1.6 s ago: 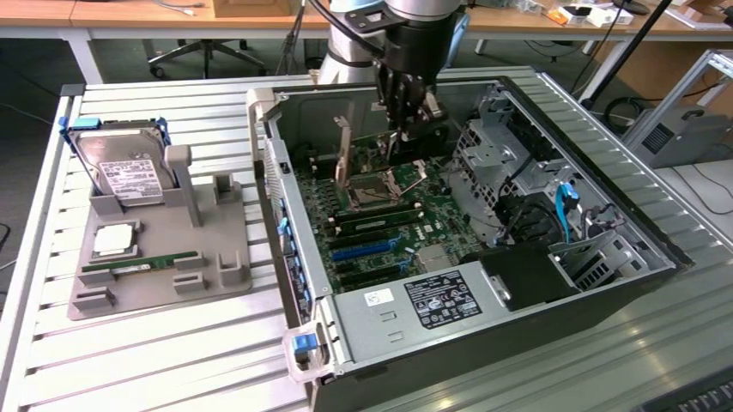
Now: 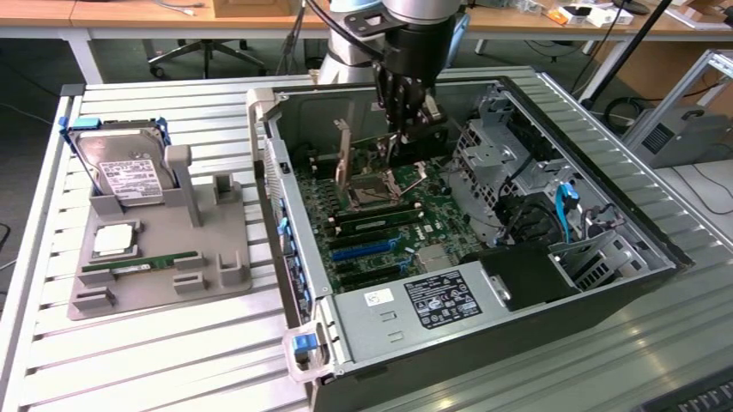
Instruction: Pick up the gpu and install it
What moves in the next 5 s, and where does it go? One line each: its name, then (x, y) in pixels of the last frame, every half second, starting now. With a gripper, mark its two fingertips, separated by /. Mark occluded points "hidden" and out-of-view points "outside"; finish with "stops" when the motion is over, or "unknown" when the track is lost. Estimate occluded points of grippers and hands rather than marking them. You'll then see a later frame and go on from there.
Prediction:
black graphics card with metal bracket: (396, 147) (395, 148) (395, 149) (394, 151) (393, 152) (393, 157) (394, 162) (394, 167) (394, 172) (395, 180) (395, 187)
gripper: (395, 140)/(402, 148) (395, 144)/(401, 152) (395, 147)/(400, 155) (394, 147)/(399, 156) (393, 148)/(397, 156) (394, 152)/(398, 161) (395, 157)/(399, 166) (394, 159)/(398, 168) (395, 165)/(399, 175) (396, 173)/(400, 183) (397, 180)/(401, 189)

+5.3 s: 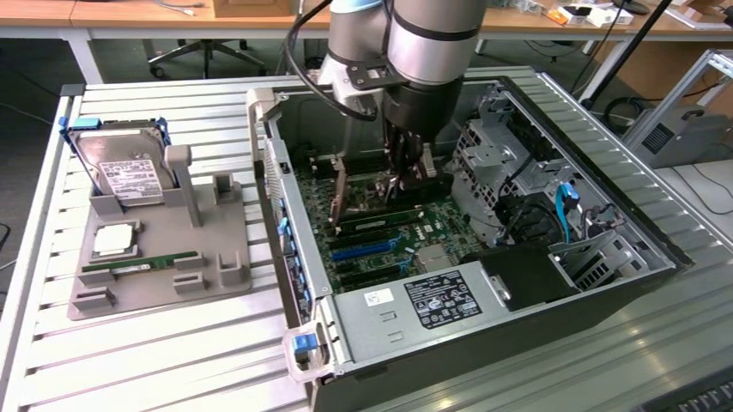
black graphics card with metal bracket: (395, 190) (395, 196) (395, 201) (395, 206) (392, 208) (388, 210) (385, 212) (382, 213) (381, 215) stops
gripper: (397, 183)/(401, 192) (397, 189)/(402, 199) (398, 194)/(402, 204) (397, 199)/(401, 209) (394, 201)/(398, 212) (393, 203)/(397, 213) (389, 205)/(393, 215) (387, 206)/(391, 216) (384, 208)/(388, 218) (382, 209)/(386, 219) (379, 211)/(383, 221)

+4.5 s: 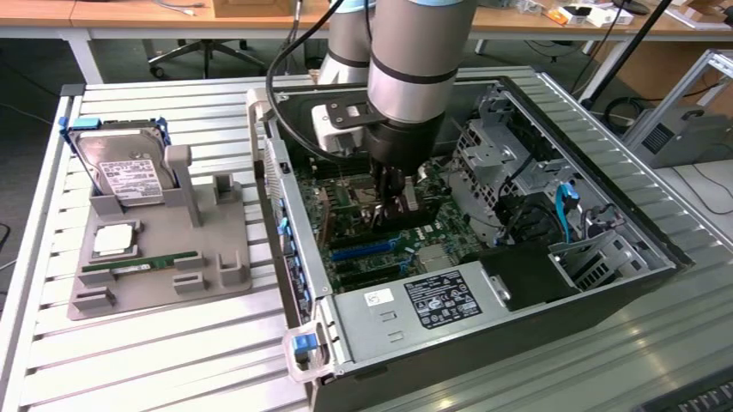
black graphics card with metal bracket: (380, 216) (378, 218) (376, 220) (374, 223) (372, 225) (371, 226) (371, 227) (368, 228) (365, 229) stops
gripper: (382, 209)/(386, 219) (379, 211)/(383, 221) (378, 213)/(382, 224) (377, 215)/(381, 225) (375, 218)/(379, 228) (374, 219)/(378, 230) (375, 222)/(379, 232) (370, 222)/(373, 233) (365, 224)/(369, 234) stops

